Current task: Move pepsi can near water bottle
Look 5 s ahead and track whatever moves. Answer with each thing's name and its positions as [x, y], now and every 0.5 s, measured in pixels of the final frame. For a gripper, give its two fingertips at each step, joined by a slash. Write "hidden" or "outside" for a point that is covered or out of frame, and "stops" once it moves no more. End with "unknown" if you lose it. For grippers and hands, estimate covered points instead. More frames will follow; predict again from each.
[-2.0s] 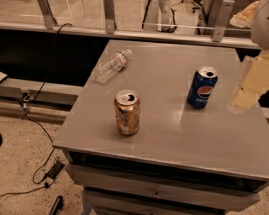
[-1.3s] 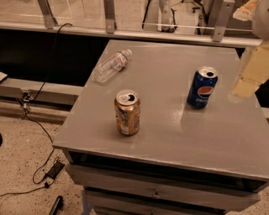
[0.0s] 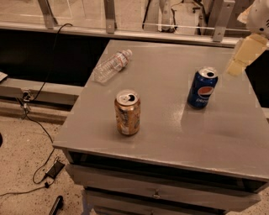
blue Pepsi can: [202, 87] [202, 87] [202, 87] [202, 87] [202, 87] [202, 87] [202, 87] [202, 87] [202, 86] [201, 81] [201, 76]
robot gripper with yellow fingers: [228, 78]/[239, 19] [225, 82]/[239, 29] [222, 87]/[242, 34] [218, 88]/[239, 35] [214, 90]/[235, 37] [204, 92]/[224, 43] [198, 95]/[219, 47] [194, 95]/[211, 56] [190, 89]/[202, 67] [191, 82]/[204, 61] [192, 75]/[206, 55]

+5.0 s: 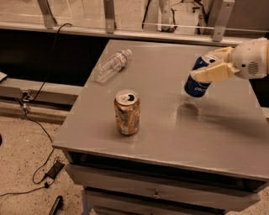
blue Pepsi can: [201, 76] [182, 64] [164, 53] [147, 45] [134, 42] [132, 43] [130, 50] [128, 56] [127, 61] [127, 61] [128, 64]
robot gripper with yellow fingers: [192, 75]/[206, 55] [173, 63]/[187, 43] [154, 51]/[169, 31] [136, 42]/[151, 23] [121, 39]/[134, 23] [120, 40]/[132, 24] [118, 47]/[130, 31] [117, 55]/[129, 38] [116, 61]/[127, 44] [115, 61]/[127, 44] [113, 65]/[129, 41]

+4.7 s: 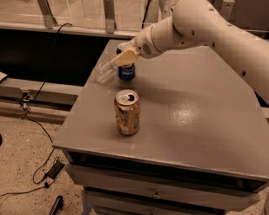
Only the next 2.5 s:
blue Pepsi can: [126, 61] [129, 65] stops
robot gripper with yellow fingers: [115, 61]/[127, 44] [112, 67]/[130, 40] [112, 70]/[134, 38] [117, 70]/[141, 36] [128, 68]/[152, 32] [136, 66]/[159, 29]

